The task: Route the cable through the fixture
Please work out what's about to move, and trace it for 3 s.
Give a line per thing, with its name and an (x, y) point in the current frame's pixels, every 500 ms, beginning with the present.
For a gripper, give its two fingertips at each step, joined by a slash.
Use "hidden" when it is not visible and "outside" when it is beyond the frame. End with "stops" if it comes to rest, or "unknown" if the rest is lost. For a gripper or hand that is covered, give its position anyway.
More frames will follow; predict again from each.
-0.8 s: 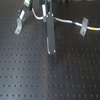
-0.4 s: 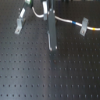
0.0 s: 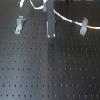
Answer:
white cable with colored bands: (62, 17) (65, 20) (66, 22) (65, 22) (64, 23) (66, 24) (70, 25)
robot gripper: (45, 11)/(45, 9) (45, 12)/(46, 10) (45, 12)/(46, 10) (45, 12)/(46, 10) (45, 12)/(47, 10) (45, 14)/(47, 13) (46, 17)/(47, 16)

